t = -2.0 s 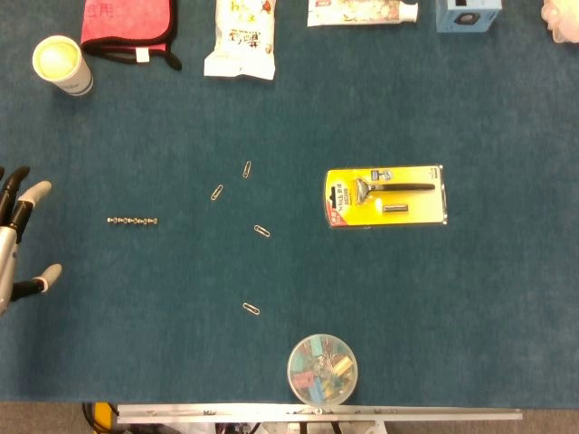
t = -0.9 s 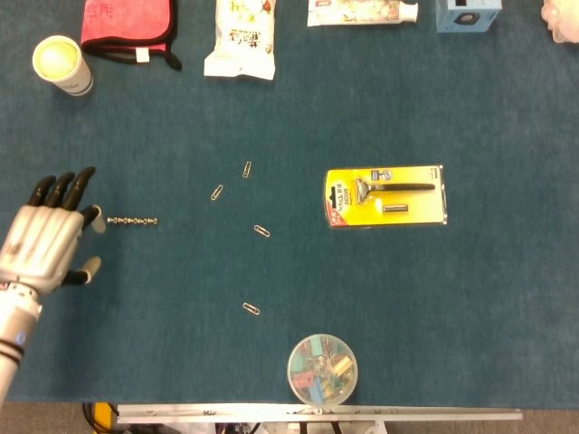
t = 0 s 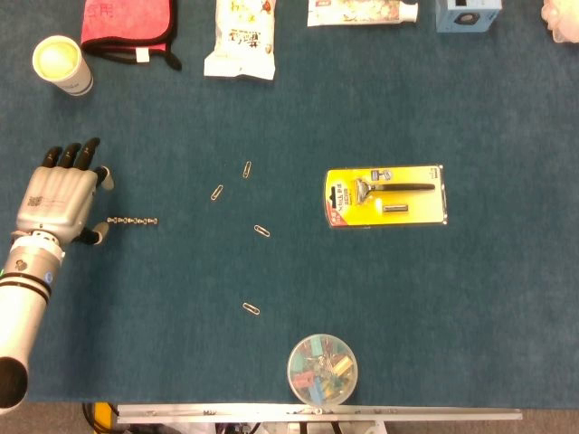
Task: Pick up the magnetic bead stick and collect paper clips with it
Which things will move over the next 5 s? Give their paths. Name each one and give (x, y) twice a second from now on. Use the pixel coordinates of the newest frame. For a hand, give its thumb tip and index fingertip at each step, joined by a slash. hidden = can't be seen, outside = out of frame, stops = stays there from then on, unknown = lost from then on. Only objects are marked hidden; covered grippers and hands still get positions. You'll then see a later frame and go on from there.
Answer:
five-fingered robot hand: (106, 225)/(111, 187) (116, 228)/(119, 197) (116, 226)/(116, 200) (116, 225)/(115, 201) (121, 227)/(119, 205) (119, 226)/(116, 206) (120, 227)/(116, 208) (119, 227)/(115, 213) (119, 226)/(113, 216) (116, 223)/(112, 216) (115, 223)/(111, 217)

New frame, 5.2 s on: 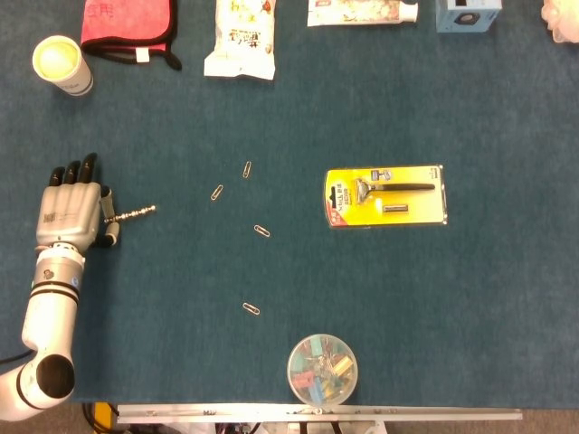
magnetic bead stick: (129, 214) (136, 219) (142, 225) (160, 232) (189, 235) (218, 235) (231, 233) (240, 230) (231, 208) (206, 188) (202, 189)
metal paper clip: (261, 231) (261, 231) (261, 231) (261, 231) (261, 231) (261, 231) (261, 232) (261, 232) (252, 209) (228, 187) (223, 187)
five-fingered robot hand: (115, 223)/(110, 217) (119, 225)/(115, 218) (126, 229)/(122, 222) (143, 236)/(140, 229) (174, 238)/(172, 231) (203, 237)/(202, 230) (216, 235)/(216, 228) (225, 231)/(225, 224) (214, 211)/(214, 203) (191, 192)/(190, 184) (186, 193)/(185, 184)

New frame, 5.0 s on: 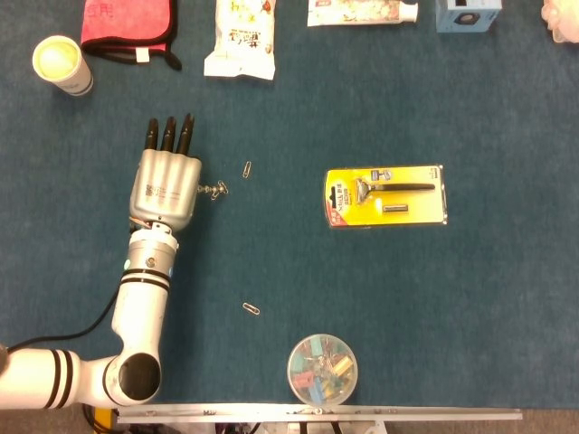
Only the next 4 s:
magnetic bead stick: (202, 189) (199, 192) (220, 183) (223, 176) (227, 175) (218, 185) (167, 216) (132, 237) (120, 246)
metal paper clip: (223, 187) (220, 189) (241, 181) (242, 174) (247, 175) (238, 183) (185, 212) (149, 232) (140, 236)
metal paper clip: (216, 193) (215, 193) (236, 184) (238, 178) (242, 178) (233, 187) (182, 217) (146, 234) (138, 238)
metal paper clip: (247, 169) (247, 169) (247, 169) (247, 169) (248, 169) (239, 176) (187, 206) (152, 230) (140, 235)
five-fingered robot hand: (186, 193)/(185, 184) (184, 195)/(183, 187) (205, 186)/(204, 178) (210, 179)/(209, 172) (214, 178)/(214, 171) (203, 189)/(202, 181) (150, 222)/(150, 208) (120, 241)/(128, 196) (103, 242)/(114, 182)

